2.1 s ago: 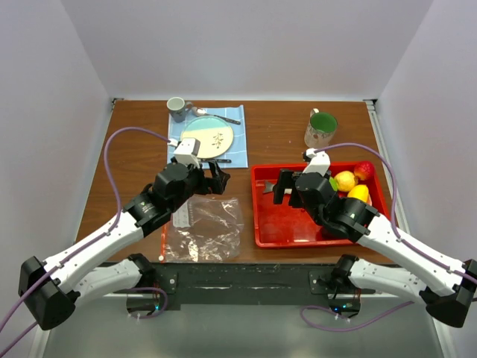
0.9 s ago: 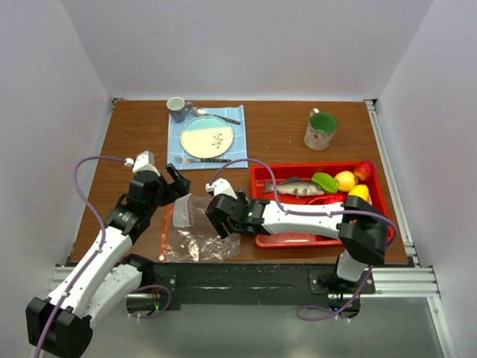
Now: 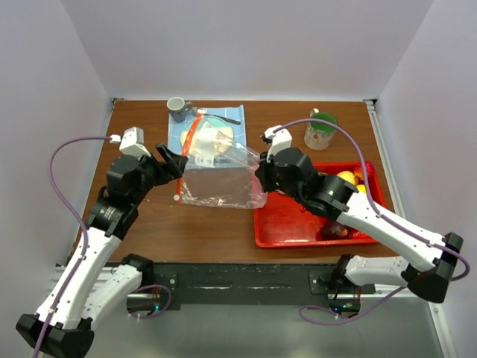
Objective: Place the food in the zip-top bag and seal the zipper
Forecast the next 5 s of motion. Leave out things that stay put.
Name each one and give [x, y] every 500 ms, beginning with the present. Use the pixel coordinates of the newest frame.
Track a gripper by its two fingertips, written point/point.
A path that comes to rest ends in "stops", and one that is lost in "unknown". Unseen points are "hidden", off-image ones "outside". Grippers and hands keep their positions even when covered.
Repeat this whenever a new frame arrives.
clear zip-top bag: [218, 166] [236, 174] [240, 178] [238, 180] [237, 179] [233, 178] [197, 181] [168, 187] [173, 190] [182, 189] [183, 186]
robot's left gripper: [166, 163]/[186, 157] [181, 146]/[189, 144] [193, 151]/[199, 152] [195, 152]/[201, 152] [198, 152]/[202, 151] [206, 159]/[208, 160] [179, 150]/[179, 150] [180, 181]/[180, 181] [186, 176]/[186, 176] [182, 170]/[182, 170] [187, 168]/[187, 168]
robot's right gripper: [257, 172]/[257, 172] [278, 182]/[278, 182] [281, 185]/[281, 185] [281, 186]/[281, 186] [280, 187]/[280, 187] [274, 185]/[274, 185] [246, 186]/[270, 180] [204, 189]/[226, 182] [197, 193]/[216, 190] [222, 179]/[222, 179] [220, 182]/[236, 181]

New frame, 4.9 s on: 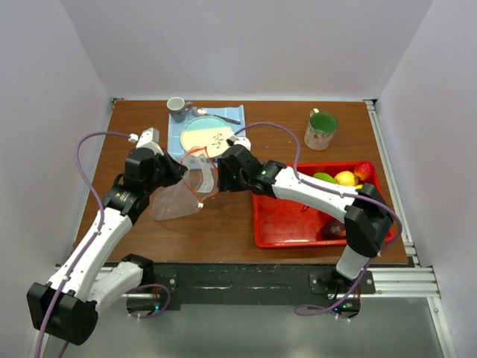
clear zip-top bag: [183, 186] [181, 183] [182, 183] [183, 183] [183, 183] [183, 183] [185, 183] [194, 181] [206, 172] [210, 164] [214, 159]
gray toy fish: hidden [294, 187] [294, 187] [294, 187] [294, 187] [295, 183] [288, 169] [259, 150] [214, 129] [200, 127] [189, 132]
large dark purple fruit: [334, 230] [334, 230] [334, 230] [334, 230] [334, 230] [334, 230] [333, 230] [331, 230] [325, 230] stops
green starfruit: [324, 182] hidden hidden hidden hidden hidden hidden [314, 183] hidden hidden hidden
small brown passion fruit: hidden [353, 220] [353, 220] [353, 220] [353, 220] [353, 220] [352, 220] [349, 221] [344, 222] stops
robot's left gripper: [186, 168]/[186, 168] [190, 166]/[190, 166] [192, 166]/[192, 166] [193, 166]/[193, 166] [193, 166]/[193, 166] [193, 167]/[193, 167] [194, 167]/[194, 167] [204, 166]/[204, 166] [208, 158]/[208, 158] [207, 148]/[207, 148] [207, 148]/[207, 148]
robot's right gripper: [219, 184]/[233, 183] [267, 172]/[287, 174] [318, 187]/[343, 197] [296, 184]/[312, 188] [294, 189]/[302, 190] [298, 191]/[298, 191] [297, 171]/[297, 171] [264, 155]/[264, 155] [226, 135]/[226, 135] [211, 136]/[211, 136] [199, 138]/[199, 138]

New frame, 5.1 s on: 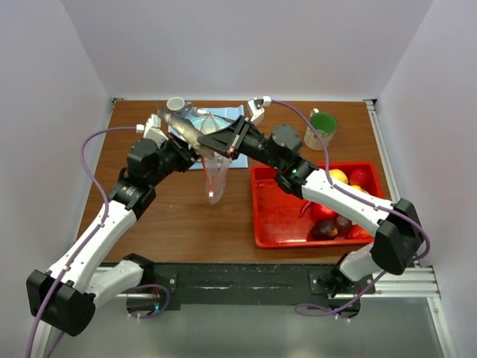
clear zip-top bag: [215, 159] [210, 163] [207, 163] [204, 165] [208, 170] [214, 177] [217, 180] [220, 184] [224, 188] stops
gray toy fish: [187, 133] [196, 139] [198, 155] [200, 173] [204, 185] [208, 191] [209, 194] [209, 196] [212, 196] [215, 197] [216, 197]
round red tomato: [324, 210] [324, 210] [324, 210] [324, 210] [324, 210] [324, 210] [323, 209] [315, 204] [294, 177] [247, 176] [222, 189]
robot's left gripper: [207, 148]/[207, 148] [205, 148]/[205, 148] [204, 148]/[204, 148] [204, 148]/[204, 148] [200, 153]/[200, 153] [211, 166]/[211, 166] [216, 166]/[216, 166] [225, 170]/[225, 170] [236, 174]/[236, 174] [237, 169]/[237, 169] [236, 167]/[236, 167]
robot's right gripper: [199, 139]/[199, 139] [207, 147]/[207, 147] [211, 147]/[211, 147] [220, 149]/[229, 153] [252, 163]/[269, 167] [308, 187]/[334, 197] [311, 203]/[335, 214] [312, 201]/[327, 207] [287, 171]/[304, 175] [244, 173]/[261, 175] [239, 169]/[266, 172]

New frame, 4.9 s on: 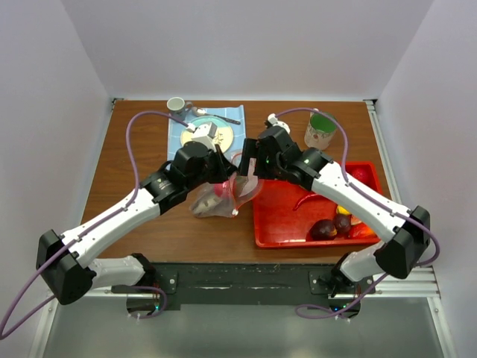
clear zip-top bag: [227, 188] [227, 186] [229, 186] [229, 186] [228, 186] [227, 186] [225, 186] [222, 181] [219, 173] [222, 174] [224, 175]
gray toy fish: [216, 197] [216, 195] [218, 195] [218, 195] [218, 195] [217, 196] [217, 196] [219, 193] [223, 189] stops
round red tomato: [223, 189] [219, 192] [222, 193] [222, 193] [222, 194] [219, 196] [214, 198] [211, 196] [210, 190] [211, 185] [211, 185]
large dark purple fruit: [323, 230] [323, 230] [323, 230] [316, 229] [293, 198] [257, 176] [232, 178] [217, 177] [218, 168] [223, 172] [223, 173]
robot's left gripper: [236, 168]/[236, 168] [236, 165]/[236, 165] [238, 164]/[238, 164] [238, 164]/[238, 164] [237, 165]/[237, 165] [237, 165]/[237, 165] [230, 161]/[230, 161] [224, 160]/[224, 160] [204, 155]/[204, 155] [214, 157]/[214, 157] [215, 156]/[215, 156]
robot's right gripper: [239, 170]/[265, 173] [303, 187]/[330, 197] [316, 223]/[342, 235] [310, 223]/[326, 230] [293, 187]/[312, 194] [244, 168]/[264, 170] [242, 166]/[268, 168] [252, 180]/[252, 180] [240, 168]/[261, 169] [304, 177]/[323, 184] [299, 191]/[311, 196]

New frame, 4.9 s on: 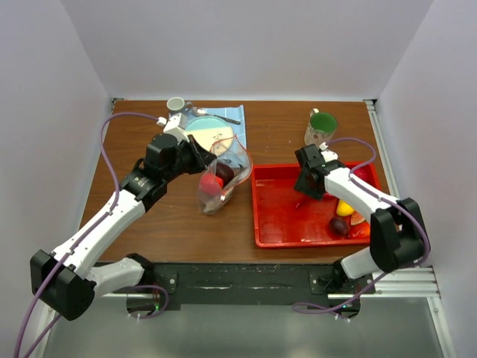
red chili pepper: [314, 197] [311, 195] [311, 188] [300, 178] [246, 162] [227, 170] [227, 173] [223, 179] [222, 181] stops
round yellow pear: hidden hidden [350, 180] hidden hidden hidden hidden [335, 180] hidden hidden hidden
robot's right gripper: [301, 191]/[312, 196] [300, 195]/[311, 201] [305, 196]/[306, 196] [294, 189]/[296, 190] [243, 173]/[244, 173] [225, 179]/[225, 179] [224, 163]/[233, 169] [254, 156]/[273, 162] [292, 189]/[315, 200] [295, 179]/[315, 193] [302, 182]/[314, 189]

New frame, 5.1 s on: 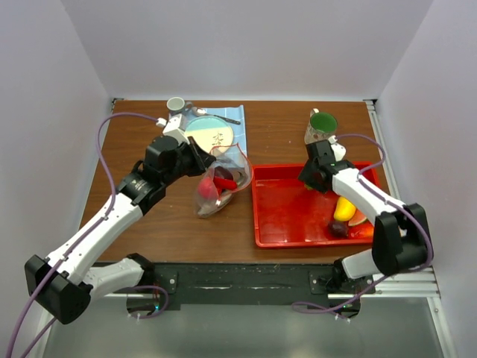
red chili pepper: [222, 183] [223, 183] [224, 185] [224, 189] [224, 193] stops
green starfruit: [312, 179] [262, 165] hidden [237, 179] [232, 181] stops
round yellow pear: hidden hidden [337, 179] [335, 180] [335, 180] [335, 180] [321, 172] [289, 154] [247, 167] [237, 185] [238, 186]
robot's right gripper: [303, 180]/[315, 186] [251, 157]/[265, 159] [223, 176]/[246, 176] [278, 153]/[306, 161] [327, 167]/[351, 179] [328, 170]/[349, 181] [328, 175]/[344, 183] [289, 149]/[308, 154] [225, 171]/[245, 170] [245, 153]/[274, 155] [338, 184]/[363, 199]

